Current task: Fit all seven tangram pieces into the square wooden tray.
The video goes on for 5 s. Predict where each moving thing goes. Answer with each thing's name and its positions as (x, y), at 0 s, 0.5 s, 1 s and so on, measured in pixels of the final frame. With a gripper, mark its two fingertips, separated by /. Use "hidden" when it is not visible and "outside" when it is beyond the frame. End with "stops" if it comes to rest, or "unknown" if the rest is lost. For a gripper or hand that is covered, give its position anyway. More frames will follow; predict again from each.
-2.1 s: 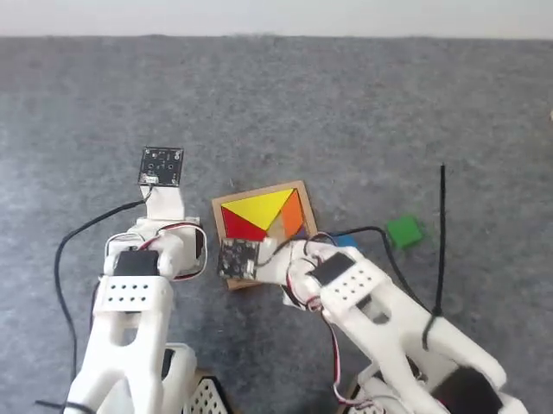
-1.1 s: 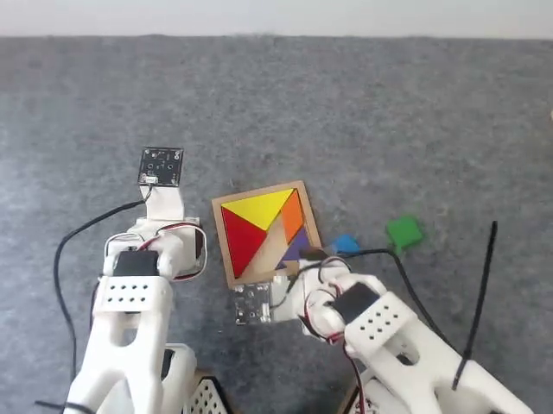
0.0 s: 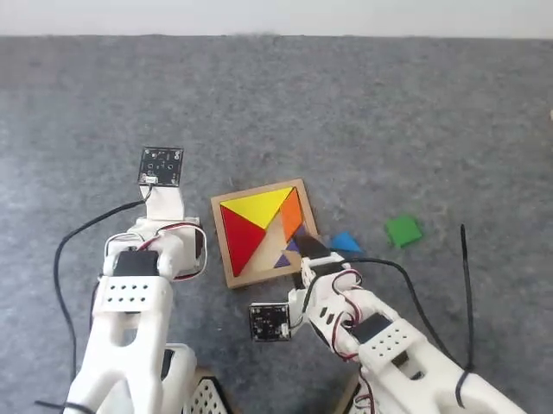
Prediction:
right gripper: (295, 274)/(295, 236) (295, 274)/(291, 253) (296, 274)/(293, 259) (296, 273)/(293, 259) (296, 272)/(293, 260) (298, 273)/(295, 263) stops

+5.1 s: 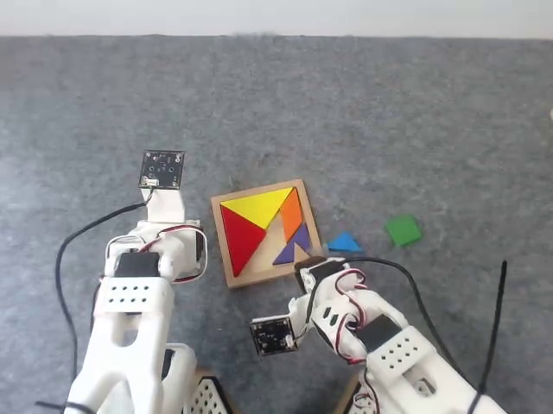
right gripper: (298, 274)/(295, 265) (300, 274)/(297, 260) (303, 273)/(296, 244) (303, 273)/(298, 246) (303, 272)/(299, 247) (303, 272)/(301, 248) (307, 276)/(308, 260) (273, 278)/(271, 260) (262, 267)/(261, 249) (259, 265)/(256, 240) (267, 263)/(265, 233)

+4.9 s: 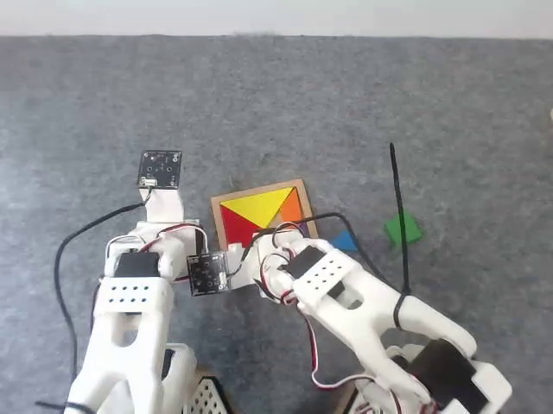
left gripper: (170, 248)/(181, 248) (174, 246)/(184, 246) (204, 248)/(215, 249) (248, 254)/(258, 258) (248, 251)/(259, 255) (246, 250)/(256, 253) (240, 254)/(251, 257) (249, 253)/(259, 257) (230, 247)/(240, 250) (156, 238)/(166, 233) (167, 218)/(211, 193)
right gripper: (260, 265)/(257, 233) (295, 258)/(300, 236) (330, 248)/(342, 235) (351, 239)/(365, 232) (360, 234)/(374, 227) (367, 230)/(381, 224) (367, 230)/(381, 224) (367, 230)/(381, 224) (376, 228)/(389, 223) stops

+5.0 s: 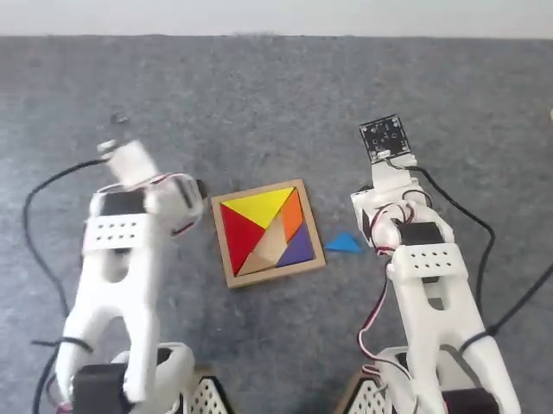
left gripper: (161, 217)/(204, 191) (246, 225)/(293, 219) (236, 218)/(270, 214) (207, 209)/(232, 203) (126, 201)/(153, 182) (134, 201)/(176, 186) (145, 205)/(187, 190) (155, 209)/(198, 193) (160, 210)/(203, 195) stops
right gripper: (373, 228)/(387, 223) (379, 227)/(393, 222) (379, 227)/(393, 222) (379, 227)/(393, 222) (381, 228)/(396, 220) (393, 233)/(416, 213) (393, 236)/(416, 217) (393, 239)/(415, 221) (391, 235)/(412, 218) (353, 231)/(373, 214) (279, 236)/(299, 218)

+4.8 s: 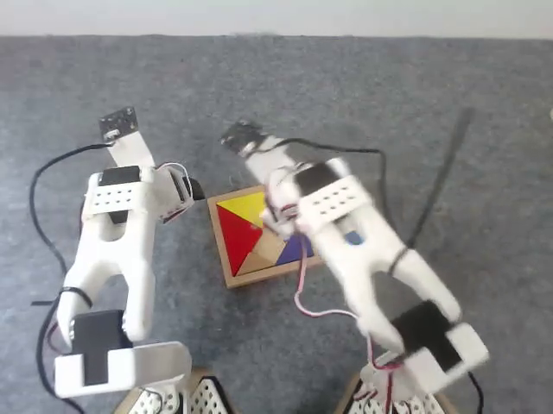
right gripper: (282, 233)/(302, 216) (272, 241)/(293, 224) (263, 249)/(284, 231) (261, 252)/(281, 234) (264, 252)/(283, 233) (267, 248)/(285, 231) (270, 248)/(286, 232) (275, 247)/(288, 233) (287, 230)/(300, 217) (322, 219)/(336, 205) (339, 244)/(351, 221)

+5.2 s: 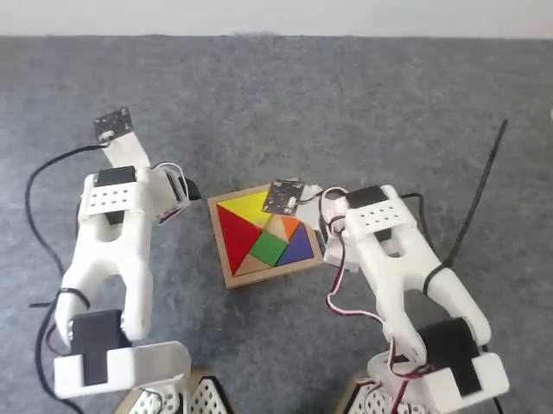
blue triangle: hidden hidden hidden (344, 242) (330, 238) (283, 249) (281, 244) (279, 240) (277, 238) (275, 231) (275, 225)
right gripper: (337, 261)/(347, 235) (339, 258)/(346, 235) (340, 255)/(346, 235) (341, 251)/(345, 234) (330, 246)/(331, 229) (287, 255)/(282, 238) (287, 251)/(284, 234) (287, 247)/(285, 230) (280, 245)/(285, 229) (277, 241)/(285, 225) (277, 234)/(286, 219)

